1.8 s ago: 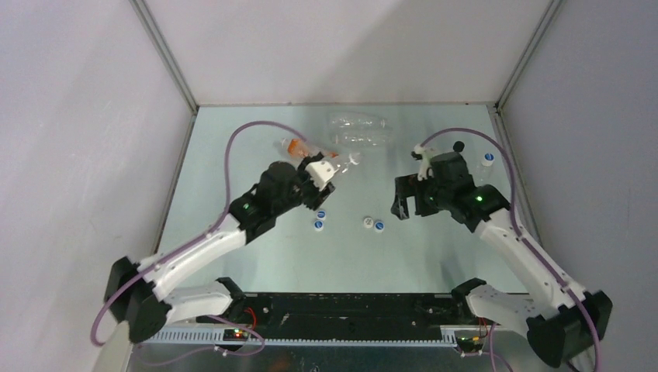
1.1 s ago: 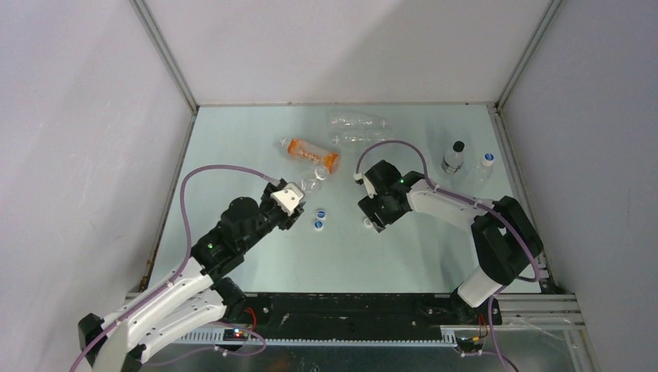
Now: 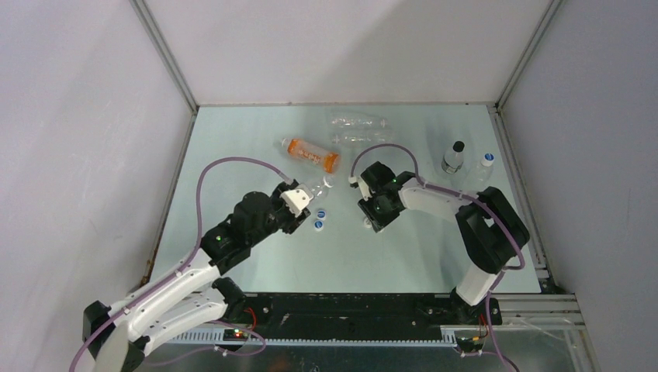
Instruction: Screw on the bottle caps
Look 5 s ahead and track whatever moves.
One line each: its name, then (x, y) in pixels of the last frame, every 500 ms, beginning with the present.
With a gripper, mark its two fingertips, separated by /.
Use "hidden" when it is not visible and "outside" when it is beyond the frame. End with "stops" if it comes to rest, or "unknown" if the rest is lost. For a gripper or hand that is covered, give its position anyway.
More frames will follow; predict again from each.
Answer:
clear plastic bottle: (311, 192) (323, 196) (336, 200) (336, 204) (333, 208) (330, 212) (325, 210) (324, 202) (329, 198) (335, 210) (337, 220)
blue and white bottle cap: hidden hidden (374, 196) (369, 202) (365, 205) (361, 209) (356, 205) (355, 196) (360, 191) (368, 212) (369, 220)
robot's left gripper: (296, 195)/(308, 209) (312, 192)/(319, 209) (322, 195)/(323, 214) (326, 202)/(326, 221) (328, 207)/(327, 225) (322, 215)/(320, 232) (317, 206)/(320, 224) (317, 182)/(324, 198) (323, 185)/(330, 202) (336, 215)/(335, 233) (337, 218)/(335, 236)
robot's right gripper: (377, 228)/(383, 223) (378, 193)/(384, 187) (375, 197)/(378, 187) (366, 208)/(367, 196) (363, 211)/(362, 199) (361, 217)/(358, 206) (353, 213)/(355, 203) (354, 195)/(361, 195) (369, 200)/(383, 178) (371, 227)/(370, 201) (369, 229)/(366, 212)

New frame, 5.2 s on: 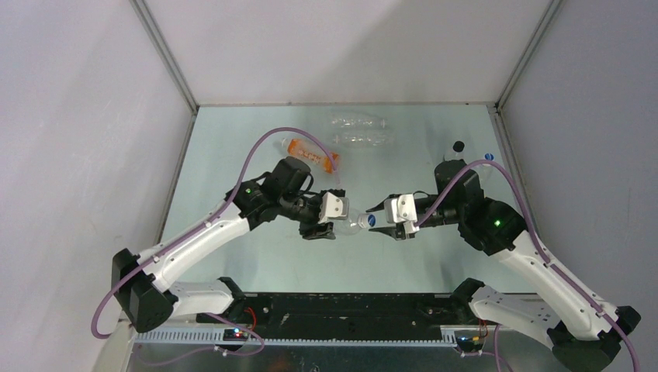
clear plastic bottle: (337, 220) (332, 209) (331, 203) (337, 205) (340, 214) (335, 211) (330, 206) (333, 210) (337, 215) (333, 211) (331, 206)
blue and white bottle cap: (370, 220) (365, 206) (360, 192) (370, 204) (372, 217) (368, 207) (361, 198) (366, 210) (370, 218) (365, 207) (361, 198)
robot's left gripper: (337, 219)/(335, 237) (330, 202)/(333, 220) (321, 181)/(328, 196) (333, 194)/(335, 212) (337, 212)/(336, 230) (327, 196)/(331, 213) (319, 187)/(326, 203) (332, 205)/(333, 223) (336, 214)/(336, 232) (329, 202)/(333, 219) (323, 187)/(330, 202)
robot's right gripper: (369, 228)/(366, 212) (362, 211)/(364, 201) (359, 192)/(368, 188) (374, 218)/(379, 191) (372, 222)/(372, 211) (363, 209)/(367, 202) (364, 198)/(373, 186) (373, 223)/(374, 200) (368, 227)/(367, 209) (362, 208)/(363, 203) (361, 198)/(370, 189)

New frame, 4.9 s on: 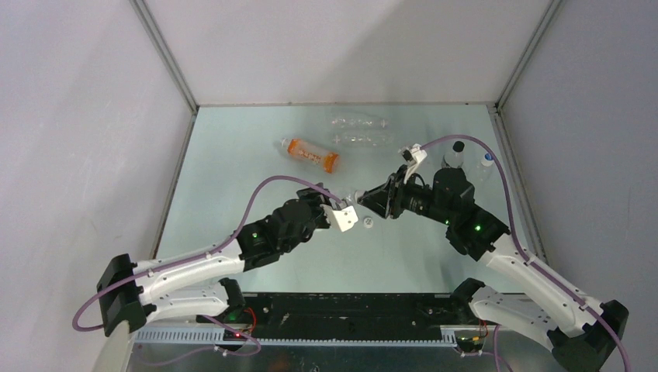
clear plastic bottle: (331, 206) (334, 211) (336, 216) (333, 212) (332, 207) (335, 209) (337, 214) (338, 218) (336, 213) (335, 206) (341, 205)
blue and white bottle cap: (361, 196) (366, 210) (369, 217) (365, 209) (364, 201) (367, 207) (370, 215) (371, 219) (366, 210) (365, 197) (367, 193)
robot's left gripper: (323, 186)/(330, 201) (329, 201)/(332, 219) (333, 213)/(334, 230) (333, 210)/(334, 228) (324, 187)/(331, 203) (325, 195)/(329, 212) (336, 213)/(336, 231) (336, 215)/(336, 232) (331, 197)/(335, 214) (326, 194)/(334, 209) (339, 199)/(348, 215)
robot's right gripper: (360, 197)/(366, 193) (369, 217)/(374, 194) (367, 226)/(368, 208) (364, 219)/(365, 208) (362, 197)/(367, 193) (372, 213)/(378, 191) (369, 227)/(370, 205) (368, 224)/(368, 213) (365, 205)/(369, 200) (368, 197)/(381, 183) (360, 199)/(372, 187)

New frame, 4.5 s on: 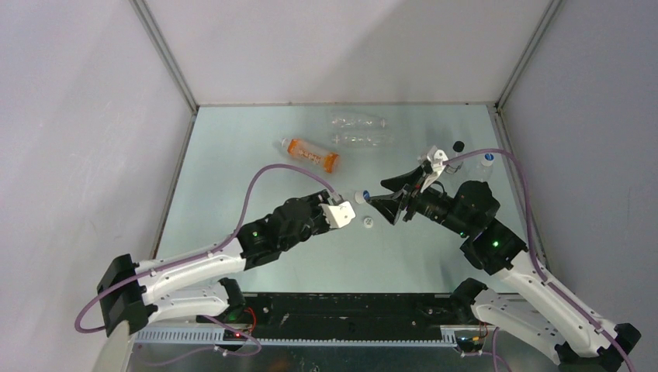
clear plastic bottle: (335, 206) (341, 205) (347, 204) (363, 203) (422, 201) (448, 205) (450, 205) (452, 206) stops
blue and white bottle cap: (365, 196) (367, 192) (369, 189) (376, 188) (431, 184) hidden hidden hidden hidden hidden (467, 181)
robot's left gripper: (327, 195)/(335, 210) (340, 200)/(348, 215) (344, 200)/(354, 216) (338, 196)/(356, 222) (303, 200)/(330, 214) (299, 210)/(326, 221) (295, 211)/(323, 221) (294, 213)/(322, 222) stops
robot's right gripper: (368, 197)/(380, 182) (359, 198)/(372, 186) (355, 191)/(366, 181) (360, 189)/(366, 183) (425, 180)/(435, 178) (456, 182)/(466, 182) (455, 182)/(465, 182) (448, 184)/(469, 184) (446, 187)/(473, 187) (446, 190)/(480, 190) (463, 186)/(501, 189)

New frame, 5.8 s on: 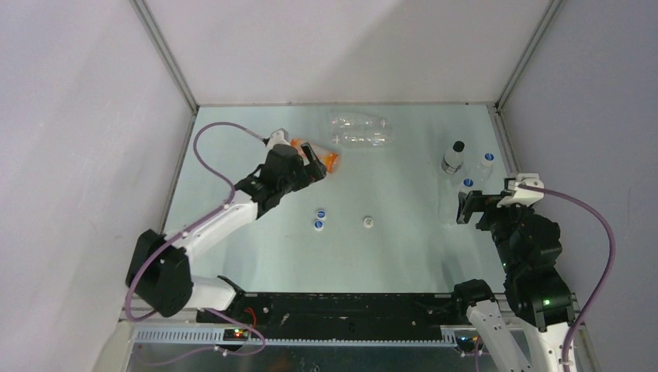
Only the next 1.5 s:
robot's left gripper: (300, 179)/(325, 168) (280, 174)/(303, 159) (213, 186)/(238, 168) (186, 213)/(211, 194)
robot's right gripper: (461, 192)/(500, 191) (453, 201)/(490, 198) (476, 203)/(516, 206) (501, 213)/(542, 225)

